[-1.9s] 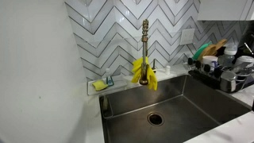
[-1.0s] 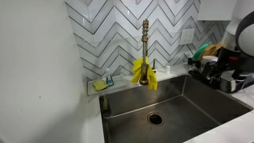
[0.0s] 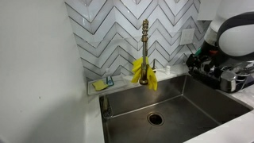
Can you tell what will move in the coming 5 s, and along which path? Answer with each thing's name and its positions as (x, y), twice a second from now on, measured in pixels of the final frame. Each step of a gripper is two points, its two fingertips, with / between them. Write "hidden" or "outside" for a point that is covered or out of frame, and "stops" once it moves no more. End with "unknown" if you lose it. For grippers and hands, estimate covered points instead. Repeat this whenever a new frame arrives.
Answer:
gripper: (209, 67)/(191, 70) (197, 66)/(181, 67) (180, 65)/(167, 65) (172, 62)/(160, 62) (171, 62)/(160, 62) (168, 61)/(157, 61) (164, 61)/(153, 61) (165, 60)/(155, 61) (166, 60)/(156, 61) (164, 62)/(154, 62) (163, 61)/(153, 61)

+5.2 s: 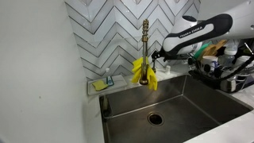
gripper: (163, 61)/(153, 61) (164, 60)/(154, 61) (165, 61)/(154, 61) (165, 61)/(155, 61) (165, 61)/(155, 62) (166, 62)/(155, 62) (170, 67)/(158, 67) (185, 67)/(172, 68) (208, 68)/(195, 68) (210, 67)/(197, 68) (234, 54)/(221, 54)

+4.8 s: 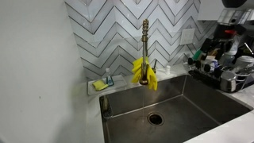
clear plastic container: hidden hidden hidden hidden hidden hidden (252, 97) (249, 97) (250, 96) (251, 89) (246, 75)
gripper: (217, 60)/(203, 60) outside/(252, 47) outside outside outside outside outside outside outside outside outside

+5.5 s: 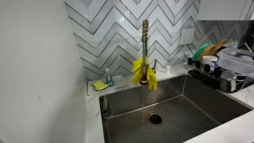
clear plastic container: (241, 62) (229, 71) (200, 87) (191, 87) (175, 93) (166, 98) (161, 96) (161, 96) (176, 96) (195, 96) (215, 96)
gripper: outside (236, 68)/(236, 68) (206, 81)/(206, 81) (204, 80)/(204, 81) (181, 88)/(180, 89) (176, 95)/(175, 95) (172, 93)/(172, 93) (171, 92)/(170, 93) (188, 94)/(187, 95) (218, 85)/(218, 85) (220, 88)/(220, 88)

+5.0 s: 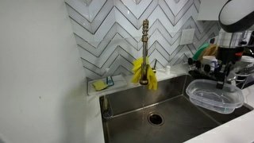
clear plastic container: (215, 96) (243, 103) (252, 104) (252, 105) (252, 101) (252, 98) stops
gripper: (220, 88)/(220, 88) outside outside outside outside outside outside outside outside outside outside

